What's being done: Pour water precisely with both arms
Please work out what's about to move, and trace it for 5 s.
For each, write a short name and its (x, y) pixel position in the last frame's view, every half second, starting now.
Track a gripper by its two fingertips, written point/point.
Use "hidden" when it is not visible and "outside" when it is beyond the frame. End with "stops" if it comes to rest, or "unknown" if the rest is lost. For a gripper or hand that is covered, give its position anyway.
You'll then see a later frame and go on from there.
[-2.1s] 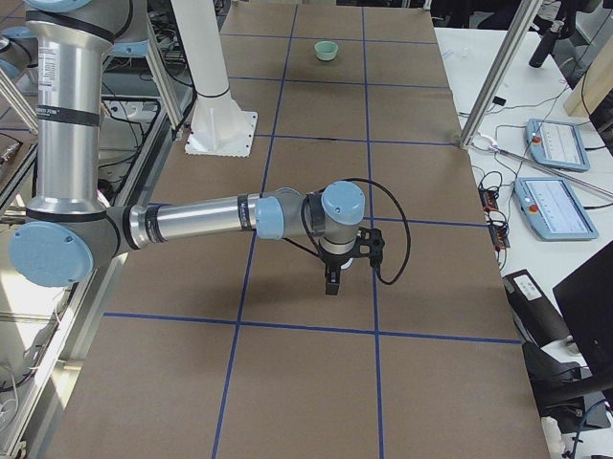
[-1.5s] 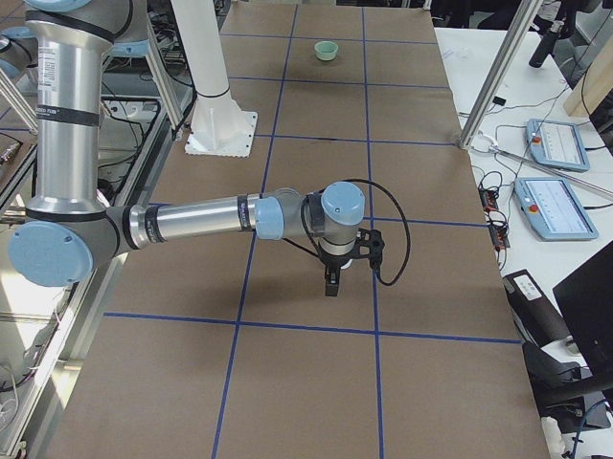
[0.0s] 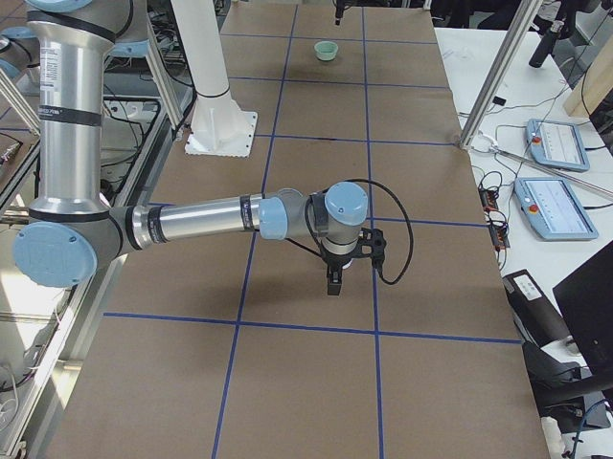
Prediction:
light green bowl: (326, 51) (326, 51) (326, 51) (326, 52) (329, 73) (333, 94) (332, 117) (326, 132) stops
robot's left gripper: (341, 17)/(338, 24) (336, 32)/(334, 39) (333, 40)/(331, 46) (330, 48)/(329, 50) (339, 54)/(339, 54) (341, 80)/(341, 80) (330, 118)/(330, 119) (325, 127)/(325, 128) (325, 128)/(325, 129) (328, 119)/(328, 125) (334, 103)/(335, 109)

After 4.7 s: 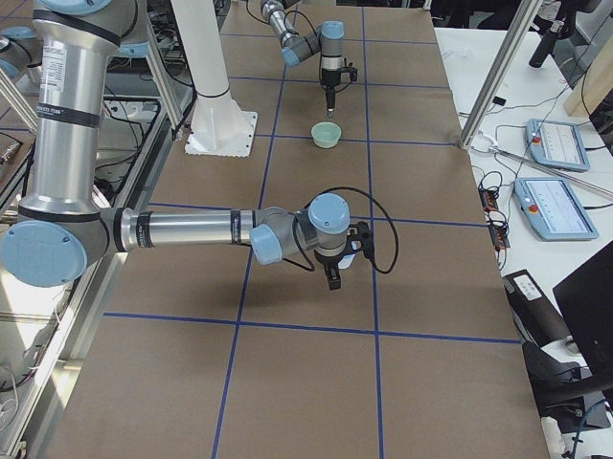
robot's left gripper: (330, 111)/(331, 118) (337, 99)/(338, 105) (341, 95)/(343, 101) (344, 93)/(346, 99) (344, 92)/(347, 98) stops
robot's right gripper: (326, 253)/(333, 282) (320, 256)/(333, 282) (317, 251)/(330, 276) (317, 253)/(330, 276) (318, 253)/(331, 276) (320, 253)/(333, 274) (324, 247)/(337, 267) (326, 248)/(340, 267) (327, 249)/(340, 267) (329, 249)/(342, 267) (333, 245)/(346, 263)

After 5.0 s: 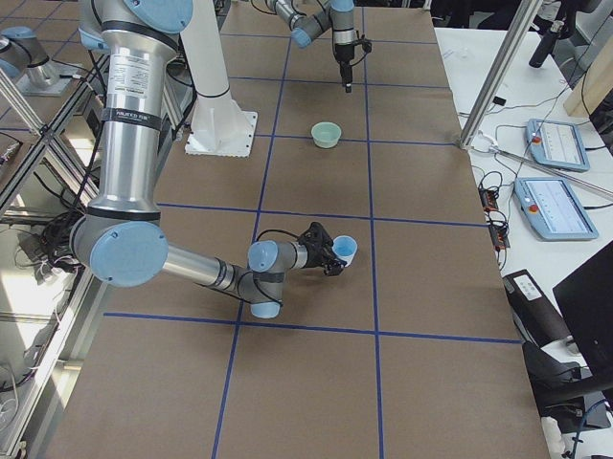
light blue cup: (344, 251) (344, 251) (345, 251) (345, 251) (346, 251) (349, 242) (353, 227) (357, 212) (351, 189) (334, 162) (317, 139)
robot's left gripper: (346, 88)/(348, 94) (346, 88)/(348, 94) (346, 88)/(348, 94) (346, 88)/(348, 94) (346, 88)/(348, 94) (346, 88)/(349, 94) (346, 87)/(348, 93) (345, 84)/(348, 90) (352, 76)/(354, 82) (361, 60)/(362, 66) (368, 51)/(368, 58)
robot's right gripper: (333, 245)/(346, 263) (334, 245)/(347, 263) (337, 245)/(350, 263) (339, 244)/(351, 262) (341, 243)/(352, 261) (343, 243)/(353, 259) (349, 230)/(360, 245) (352, 211)/(363, 225) (347, 188)/(358, 201) (329, 158)/(339, 169) (315, 133)/(325, 142)

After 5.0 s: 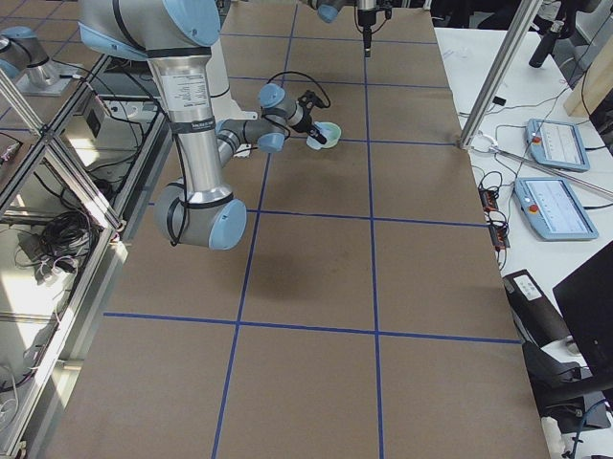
light blue cup: (317, 139) (314, 137) (311, 135) (309, 133) (311, 134) (311, 132) (314, 129) (317, 127) (320, 124) (334, 138) (349, 153)
robot's right gripper: (315, 134)/(325, 142) (309, 128)/(319, 135) (306, 130)/(316, 136) (308, 130)/(318, 136) (310, 132)/(321, 137) (309, 131)/(321, 135) (309, 131)/(321, 135) (312, 127)/(324, 132) (316, 122)/(326, 130) (326, 116)/(335, 126) (344, 139)/(352, 153)

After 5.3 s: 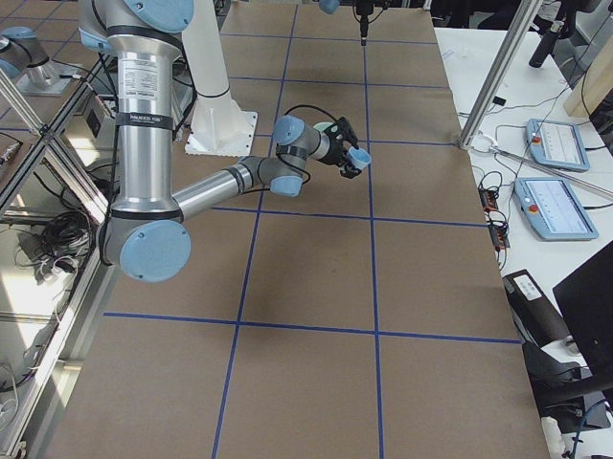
light blue cup: (357, 161) (355, 197) (352, 234) (346, 241) (340, 240) (336, 242) (335, 245) (333, 248) (332, 250) (330, 251) (328, 252)
robot's right gripper: (352, 158)/(360, 174) (355, 207)/(362, 225) (351, 235)/(358, 253) (339, 230)/(348, 245) (335, 232)/(344, 247) (334, 237)/(343, 252) (332, 239)/(341, 254) (330, 242)/(340, 258) (329, 244)/(338, 260) stops

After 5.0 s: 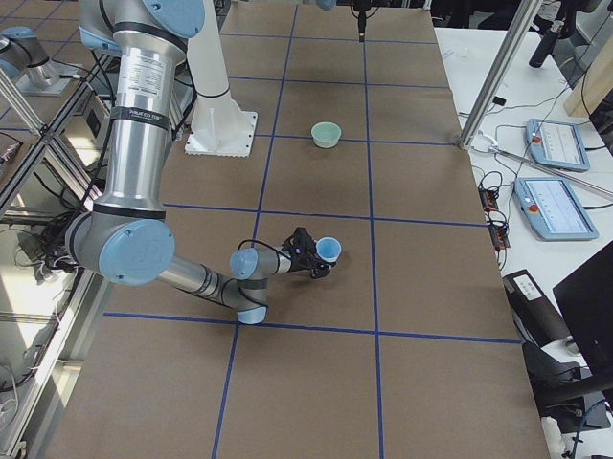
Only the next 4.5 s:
robot's left gripper: (363, 37)/(362, 43) (363, 37)/(362, 43) (362, 36)/(361, 42) (361, 35)/(360, 41) (361, 35)/(360, 41) (358, 40)/(359, 46) (343, 73)/(344, 80) (337, 99)/(338, 109) (327, 114)/(327, 125) (323, 122)/(323, 132)
robot's right gripper: (325, 245)/(335, 263) (323, 247)/(334, 266) (319, 247)/(331, 269) (314, 247)/(327, 270) (295, 258)/(309, 281) (282, 272)/(296, 296) (291, 284)/(301, 312) (335, 281)/(341, 313) (360, 267)/(364, 300) (369, 262)/(377, 294)

